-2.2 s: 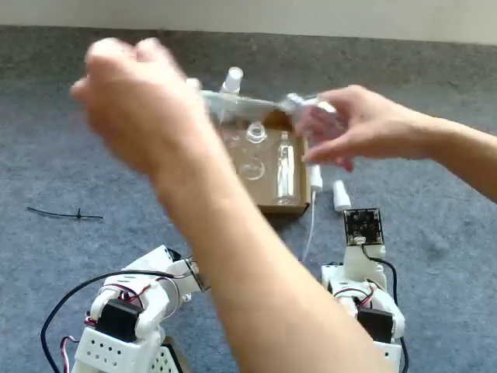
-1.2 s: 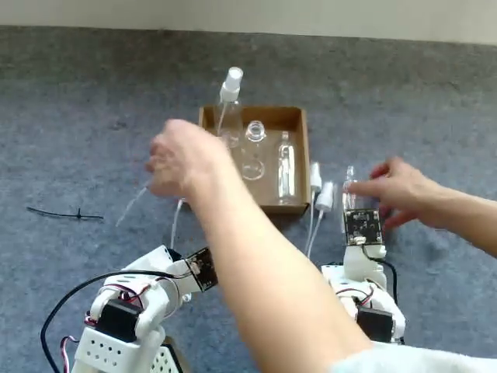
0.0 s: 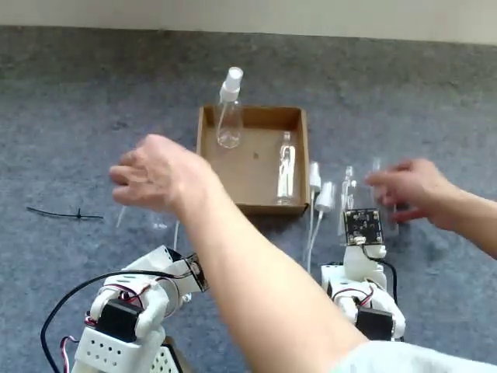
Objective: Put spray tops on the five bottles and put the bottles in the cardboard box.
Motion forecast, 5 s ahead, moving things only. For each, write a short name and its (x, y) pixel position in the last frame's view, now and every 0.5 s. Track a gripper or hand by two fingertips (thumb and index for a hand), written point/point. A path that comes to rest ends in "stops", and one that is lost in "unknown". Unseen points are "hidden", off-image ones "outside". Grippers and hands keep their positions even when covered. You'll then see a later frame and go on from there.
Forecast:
cardboard box: (253, 160) (253, 160) (253, 160) (253, 160) (253, 159) (253, 159) (253, 159) (258, 135) (264, 104) stops
clear plastic bottle: (350, 207) (348, 213) (346, 214) (346, 214) (346, 214) (346, 214) (346, 214) (346, 214) (346, 214) (321, 222) (288, 233)
clear plastic bottle: (382, 199) (380, 203) (377, 201) (377, 201) (377, 201) (377, 201) (377, 201) (377, 201) (377, 201) (350, 212) (314, 222)
clear plastic bottle: (286, 169) (286, 169) (286, 169) (286, 169) (270, 164) (264, 160) (268, 135) (268, 169) (270, 193) (251, 199) (233, 207)
clear plastic bottle: (229, 121) (229, 121) (229, 121) hidden hidden hidden (166, 188) stops
clear plastic bottle: (162, 194) (159, 199) (143, 192) (143, 191) (143, 191) (142, 191) (138, 190) stops
white spray top: (179, 204) hidden (188, 205) (188, 205) hidden hidden (188, 205) stops
white spray top: (230, 93) (230, 93) (230, 93) (221, 93) (162, 78) (165, 85) (235, 119) (232, 174) (242, 209) (227, 200) (212, 203)
white spray top: (314, 197) (314, 197) (314, 197) (314, 197) (314, 197) (314, 197) (314, 197) (313, 197) (311, 196) (290, 192) (260, 189)
white spray top: (320, 216) (318, 217) (318, 217) (318, 217) (318, 217) (318, 217) (318, 217) (317, 216) (316, 216) (295, 210) (267, 203)
hand on the left: (151, 152)/(123, 159) (151, 152)/(119, 158) (191, 118)/(162, 129) (235, 89)/(208, 73) (169, 68)/(140, 56) (182, 81)/(149, 68) (274, 91)/(225, 94) (273, 147)/(226, 141) (283, 180)/(235, 165) (264, 171)/(220, 162) (249, 168)/(215, 162)
hand on the right: (367, 180)/(387, 169) (349, 196)/(380, 163) (351, 148)/(352, 128) (308, 154)/(296, 127) (283, 171)/(263, 139) (269, 157)/(257, 134) (287, 110)/(283, 78) (304, 96)/(300, 54) (315, 80)/(321, 56) (317, 154)/(335, 126) (307, 207)/(321, 177)

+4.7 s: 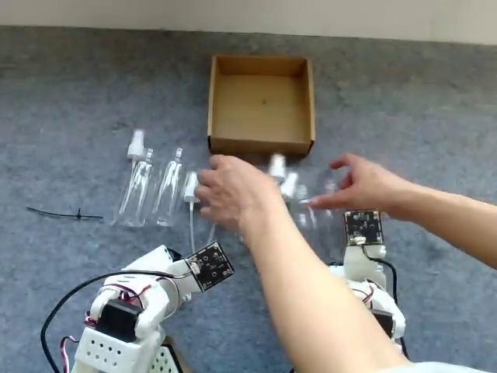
cardboard box: (261, 105) (261, 105) (269, 116) (274, 122) stops
clear plastic bottle: (304, 227) (278, 238) (275, 241) stops
clear plastic bottle: (332, 220) (301, 223) (305, 224) (308, 225) stops
white spray top: (216, 202) (210, 203) (207, 204) stops
white spray top: (276, 190) (249, 188) (250, 195) (250, 199) stops
white spray top: (281, 206) (258, 200) (258, 208) (259, 213) stops
hand on the left: (252, 171)/(213, 161) (247, 166)/(216, 163) (273, 175)/(240, 173) (289, 180)/(255, 179) outside outside outside outside outside outside outside
hand on the right: (309, 203)/(332, 166) (305, 211)/(315, 184) (316, 194)/(310, 174) (348, 168)/(345, 150) (386, 146)/(401, 122) outside outside outside outside outside outside

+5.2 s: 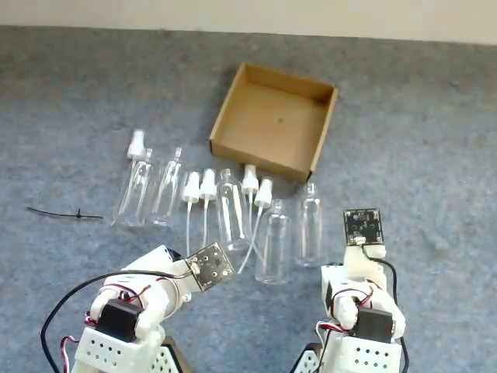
left gripper: (185, 264)/(191, 270) (185, 264)/(191, 270) (185, 264)/(191, 270) (185, 264)/(191, 270) (185, 264)/(191, 270) (185, 264)/(191, 270) (185, 264)/(191, 270) (185, 264)/(191, 270) (185, 264)/(191, 270) (185, 264)/(191, 270) (154, 256)/(161, 261)

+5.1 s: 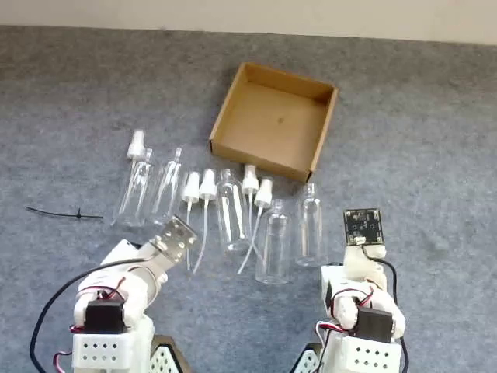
left gripper: (146, 253)/(153, 259) (135, 255)/(144, 257) stops
right gripper: (346, 268)/(355, 268) (346, 268)/(355, 268) (346, 268)/(355, 268) (346, 268)/(355, 268) (346, 268)/(355, 268) (346, 268)/(355, 268) (346, 268)/(355, 268) (346, 268)/(355, 268) (344, 261)/(354, 261) (334, 244)/(349, 242) (319, 225)/(344, 220)

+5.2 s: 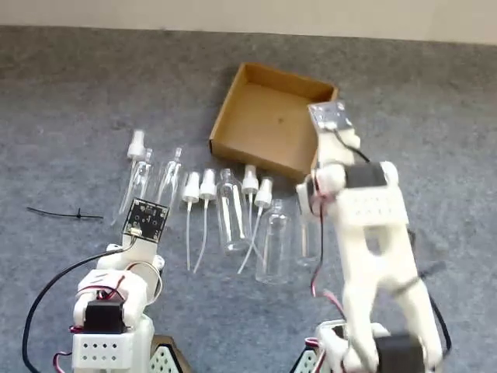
clear plastic bottle: (311, 226) (311, 226) (347, 231) (374, 235) hidden hidden hidden hidden hidden hidden hidden
left gripper: (135, 255)/(144, 257) (135, 255)/(144, 257) (135, 255)/(144, 257) (135, 255)/(144, 257) (135, 255)/(144, 257) (135, 255)/(144, 257) (132, 250)/(140, 253) (109, 231)/(118, 236) (70, 193)/(83, 198) (91, 140)/(114, 144) (110, 135)/(135, 139)
right gripper: (314, 218)/(342, 211) (300, 220)/(330, 215) (333, 227)/(363, 224) (368, 231)/(397, 231) (376, 228)/(406, 229) (372, 228)/(401, 227) (369, 228)/(398, 225) (362, 223)/(391, 217) (350, 231)/(380, 221) (347, 239)/(377, 228) (346, 242)/(375, 232)

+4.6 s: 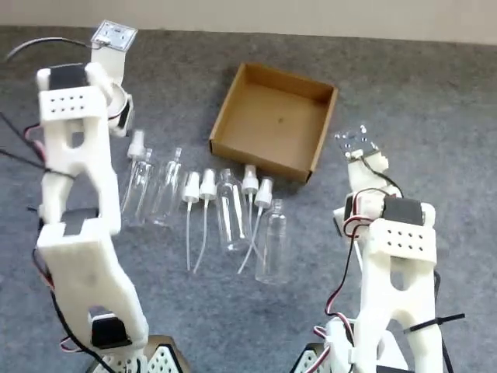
clear plastic bottle: hidden hidden hidden hidden (299, 186) (276, 195) (278, 205) (278, 205) (276, 205) (280, 207) (276, 208)
white spray top: (132, 165) (132, 165) (132, 165) hidden (125, 109) (223, 79) (299, 87) (298, 103) (280, 123) (278, 165) (273, 174)
left gripper: (98, 129)/(123, 134) (113, 137)/(137, 141) (124, 145)/(139, 148) (99, 101)/(116, 103) (108, 77)/(134, 79) (215, 44)/(248, 50) (300, 52)/(330, 62) (299, 72)/(326, 82) (272, 96)/(296, 106) (271, 149)/(293, 158) (266, 159)/(287, 169)
right gripper: (347, 239)/(377, 229) (346, 243)/(375, 232) (346, 243)/(375, 232) (334, 232)/(364, 220) (279, 186)/(313, 173) (253, 191)/(290, 176) (256, 199)/(289, 183) (256, 199)/(289, 183) (254, 199)/(290, 183) (256, 208)/(288, 188) (252, 211)/(284, 190)

